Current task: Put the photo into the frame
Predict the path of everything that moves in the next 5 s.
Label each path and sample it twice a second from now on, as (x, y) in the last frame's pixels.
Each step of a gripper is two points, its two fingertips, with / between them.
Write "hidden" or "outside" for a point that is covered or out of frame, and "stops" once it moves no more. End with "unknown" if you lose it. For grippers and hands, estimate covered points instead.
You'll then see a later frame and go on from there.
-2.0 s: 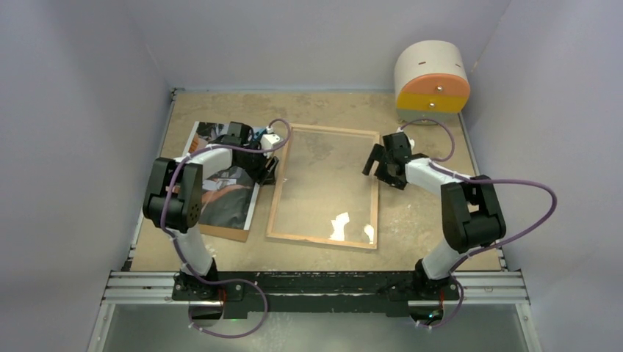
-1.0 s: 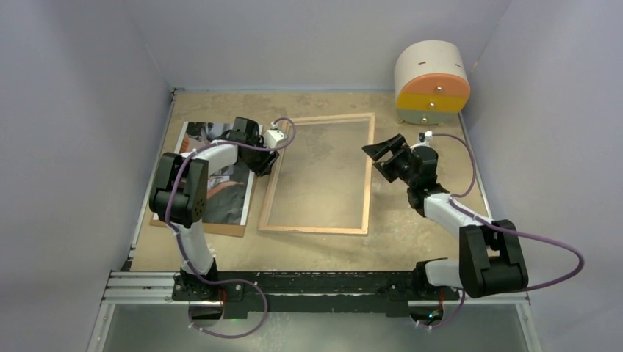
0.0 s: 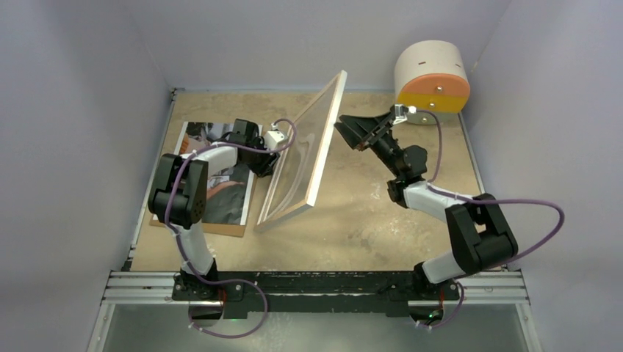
wooden picture frame: (302, 158) (314, 159) (313, 161) (307, 164) (304, 165) (304, 165) (304, 166) (304, 170) (306, 172) (316, 174) (325, 178)
clear plastic sheet: (303, 159) (314, 160) (313, 162) (305, 165) (304, 167) (312, 171) (334, 179) (338, 182) stops
robot's left gripper: (269, 167)/(274, 175) (278, 172)/(283, 179) (261, 159)/(274, 172) (277, 111)/(289, 127) (292, 130)/(307, 142) (279, 141)/(295, 150) (259, 161)/(274, 166) (252, 152)/(270, 158) (258, 166)/(271, 175) (269, 170)/(280, 183) (274, 177)/(285, 192)
robot's right gripper: (338, 118)/(334, 125) (318, 129)/(318, 140) (316, 136)/(320, 147) (316, 146)/(321, 155) (316, 148)/(322, 157) (318, 148)/(323, 156) (323, 151)/(327, 158) (328, 162)/(333, 168) (333, 171)/(342, 177) (347, 171)/(358, 179) (350, 172)/(364, 181)

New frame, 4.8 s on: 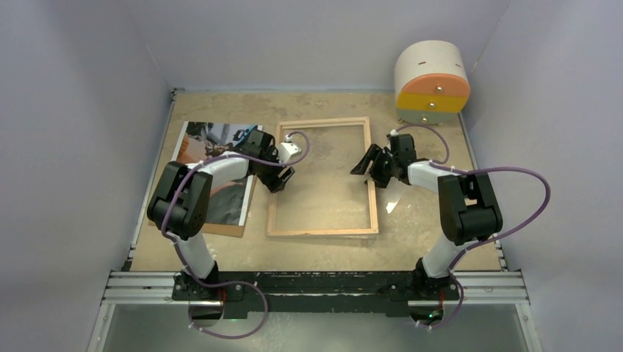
wooden picture frame: (324, 177) (327, 179) (331, 176) (324, 180) (318, 184) (313, 185) (310, 185) (307, 186) (307, 186) (306, 186) (303, 190)
robot's left gripper: (274, 176)/(285, 190) (277, 176)/(289, 193) (286, 163)/(297, 177) (275, 177)/(287, 194) (273, 153)/(288, 173) (283, 163)/(296, 179) (293, 148)/(306, 164) (308, 89)/(325, 107) (303, 103)/(320, 120) (302, 105)/(318, 123) (305, 108)/(321, 127)
robot's right gripper: (351, 172)/(364, 181) (352, 172)/(369, 181) (348, 183)/(366, 192) (344, 184)/(363, 192) (339, 187)/(360, 194) (336, 181)/(359, 186) (386, 151)/(409, 164) (406, 163)/(424, 182) (403, 155)/(417, 175) (404, 145)/(415, 165) (389, 147)/(396, 167)

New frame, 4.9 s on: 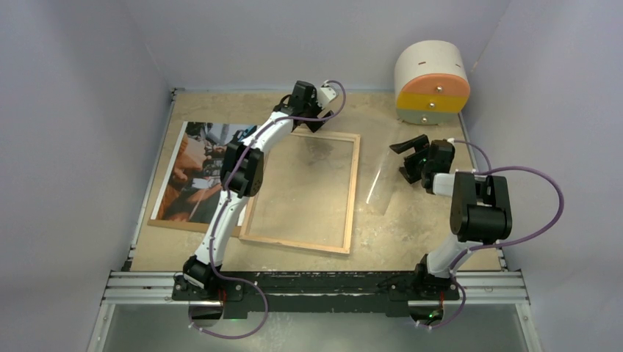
wooden picture frame: (304, 190) (300, 193) (296, 195) (292, 196) (288, 198) stops
clear plastic sheet: (346, 175) (348, 171) (349, 171) (350, 174) (350, 176) (352, 178) (355, 179) (359, 179) (367, 166) (381, 134) (384, 121)
printed photo: (206, 174) (204, 174) (202, 174) (199, 174) (196, 174) stops
brown backing board: (205, 181) (203, 181) (200, 181) (197, 181) (194, 181) stops
robot's left gripper: (305, 108)/(320, 126) (307, 110)/(321, 129) (307, 112)/(321, 130) (308, 114)/(322, 132) (308, 115)/(322, 133) (308, 115)/(322, 134) (310, 116)/(324, 135) (310, 116)/(324, 135) (304, 120)/(318, 139) (248, 123)/(267, 141) (235, 167)/(252, 179)
robot's right gripper: (390, 147)/(398, 167) (385, 143)/(388, 161) (392, 152)/(392, 169) (390, 160)/(390, 177) (390, 159)/(385, 176) (387, 156)/(382, 172) (377, 155)/(379, 168) (388, 167)/(394, 174) (405, 156)/(405, 156) (422, 101)/(422, 101) (401, 95)/(401, 95)

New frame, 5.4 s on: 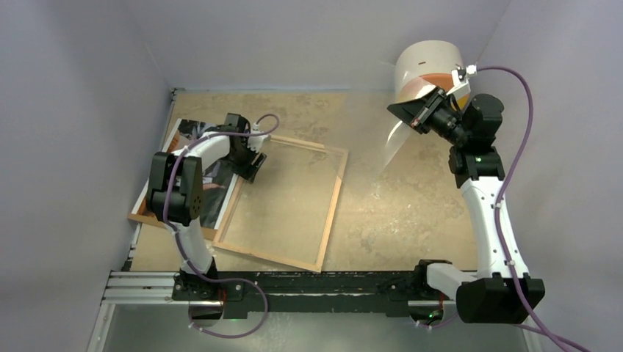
wooden picture frame: (285, 200) (288, 199) (301, 198) (314, 197) stops
clear plastic sheet: (375, 132) (369, 130) (370, 129) (366, 125) (346, 128) (318, 162) (297, 195) (295, 205) (295, 205) (296, 205) (301, 204)
printed photo: (194, 174) (199, 171) (204, 169) stops
brown backing board: (192, 181) (196, 179) (201, 178) stops
robot's left gripper: (239, 173)/(253, 181) (246, 172)/(253, 174) (263, 169)/(269, 170) (273, 169)/(278, 168) (241, 153)/(258, 147) (213, 162)/(232, 160) (220, 183)/(237, 188) (217, 181)/(234, 188) (214, 180)/(229, 189) (210, 186)/(225, 198) (218, 176)/(234, 188)
robot's right gripper: (390, 106)/(390, 106) (388, 107)/(388, 107) (388, 106)/(388, 106) (385, 104)/(385, 104) (353, 85)/(353, 85) (332, 164)/(332, 164) (322, 195)/(337, 207) (318, 197)/(343, 202) (321, 158)/(342, 160) (311, 154)/(327, 157) (300, 155)/(313, 158)

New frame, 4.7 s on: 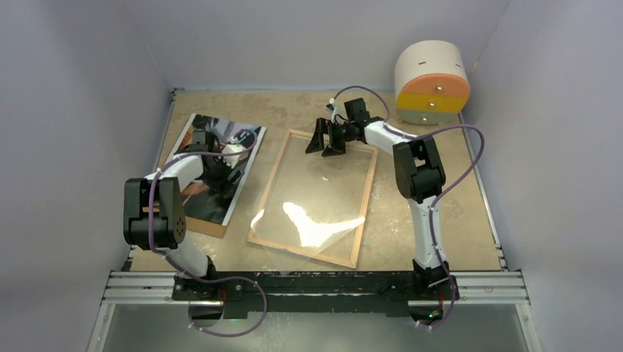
clear plastic sheet: (300, 205) (303, 203) (297, 205) (293, 206) (295, 205) (305, 200) (314, 196) (314, 196) (315, 196) (315, 194) (315, 191)
robot's left gripper: (215, 181)/(230, 194) (218, 173)/(234, 185) (220, 170)/(236, 183) (220, 170)/(237, 182) (221, 169)/(238, 183) (227, 163)/(245, 178) (237, 166)/(254, 180) (244, 167)/(261, 182) stops
robot's right gripper: (307, 153)/(321, 155) (305, 164)/(315, 168) (316, 175)/(318, 176) (317, 184)/(321, 188) (322, 196)/(322, 196) (338, 174)/(338, 174) (348, 175)/(348, 175) (350, 177)/(350, 177) (352, 181)/(352, 181) (352, 175)/(352, 175) (351, 169)/(351, 169)

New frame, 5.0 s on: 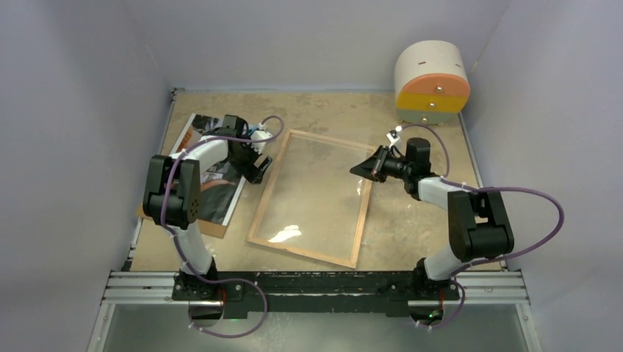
clear plastic sheet: (315, 191) (314, 189) (313, 193) (313, 195) (313, 195) (313, 195) (313, 194) (311, 191) (308, 187) (304, 180) (303, 181)
robot's right gripper: (351, 169)/(351, 169) (349, 168)/(349, 168) (347, 170)/(350, 181) (338, 198)/(345, 209) (342, 196)/(347, 200) (338, 189)/(346, 194) (342, 183)/(342, 183) (337, 178)/(337, 178) (331, 174)/(331, 174) (324, 169)/(324, 169) (323, 171)/(323, 171)

